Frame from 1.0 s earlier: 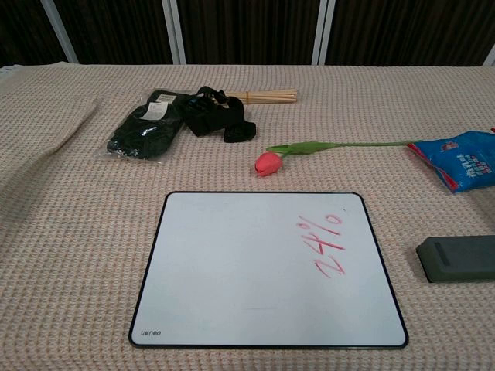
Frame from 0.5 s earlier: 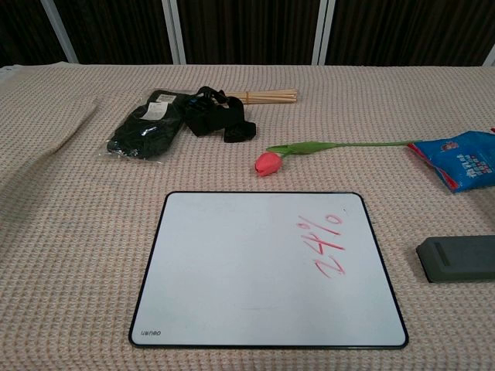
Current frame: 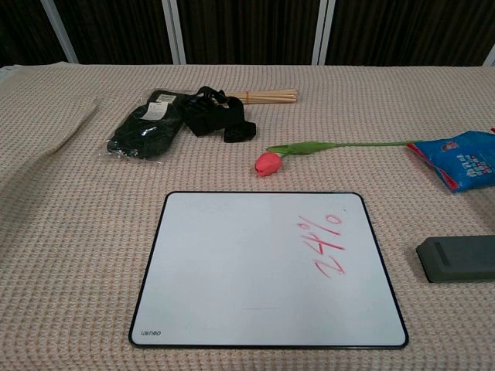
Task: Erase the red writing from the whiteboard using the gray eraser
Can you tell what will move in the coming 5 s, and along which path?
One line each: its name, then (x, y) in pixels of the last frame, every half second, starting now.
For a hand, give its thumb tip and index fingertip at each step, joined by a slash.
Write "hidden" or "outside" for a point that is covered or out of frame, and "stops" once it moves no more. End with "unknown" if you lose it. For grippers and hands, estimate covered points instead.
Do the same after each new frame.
gray whiteboard eraser: (468, 259) (468, 259) (468, 259) (468, 259) (467, 257) (467, 257) (461, 250) (424, 211) (360, 194) (321, 198) (316, 212)
right robot hand: outside outside (493, 261)/(475, 179) (493, 270)/(455, 202) (490, 271)/(452, 217) (480, 274)/(449, 239) (471, 267)/(444, 232) (428, 224)/(403, 193) (361, 205)/(343, 177) (321, 208)/(306, 182) (314, 223)/(300, 196)

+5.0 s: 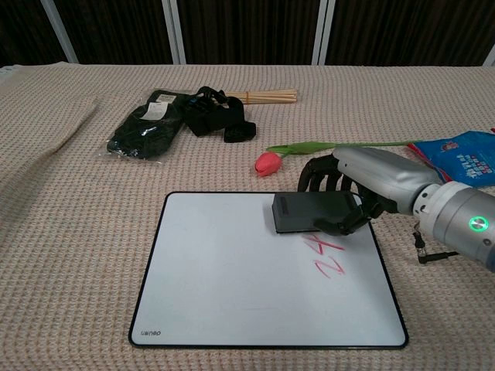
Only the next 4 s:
gray whiteboard eraser: (316, 212) (335, 256) (350, 288) (346, 235) (364, 196) (402, 190) (442, 199) (452, 212) (452, 212)
right robot hand: (314, 223)/(300, 196) (334, 271)/(315, 236) (353, 308)/(328, 267) (344, 250)/(327, 217) (360, 210)/(347, 181) (400, 203)/(385, 174) (441, 212)/(422, 183) (473, 226)/(435, 137) outside

